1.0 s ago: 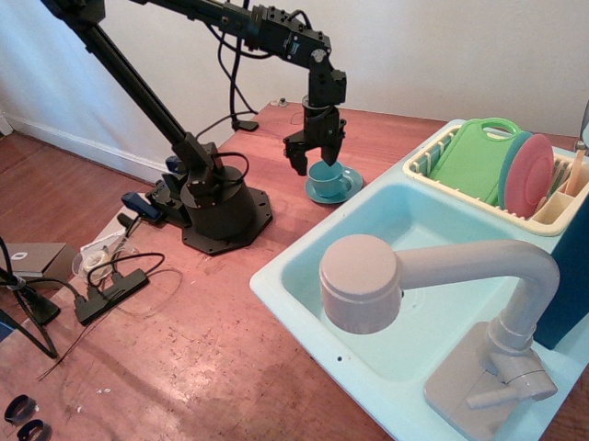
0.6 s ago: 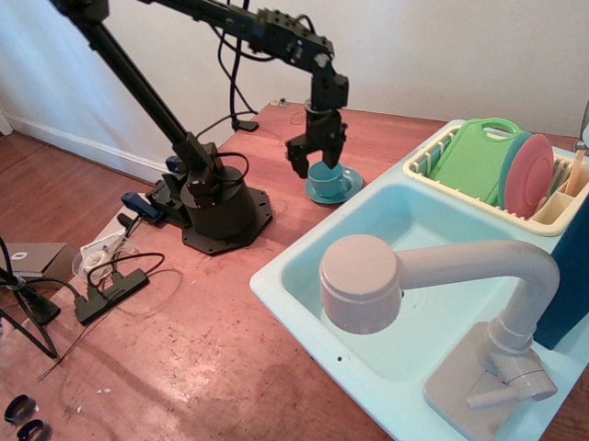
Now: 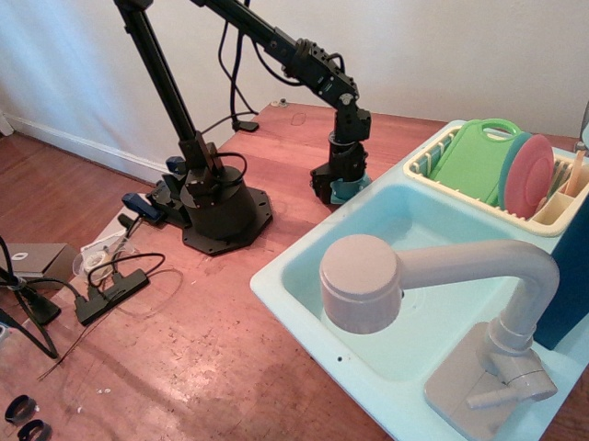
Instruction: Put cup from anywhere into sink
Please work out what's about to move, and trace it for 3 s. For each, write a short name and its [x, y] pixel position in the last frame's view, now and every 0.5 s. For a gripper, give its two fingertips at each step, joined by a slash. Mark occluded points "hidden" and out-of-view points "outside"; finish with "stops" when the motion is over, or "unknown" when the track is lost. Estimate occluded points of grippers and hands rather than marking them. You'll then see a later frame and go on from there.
blue cup: [347, 186] [346, 181] [347, 143] [368, 126] [403, 148] [427, 205] [380, 238]
black robot gripper: [327, 204]/[352, 190] [332, 195]/[340, 191] [330, 151]/[339, 147] [345, 135]/[357, 131] [372, 157]/[389, 152] [392, 211]/[412, 206] [378, 214]/[408, 213]

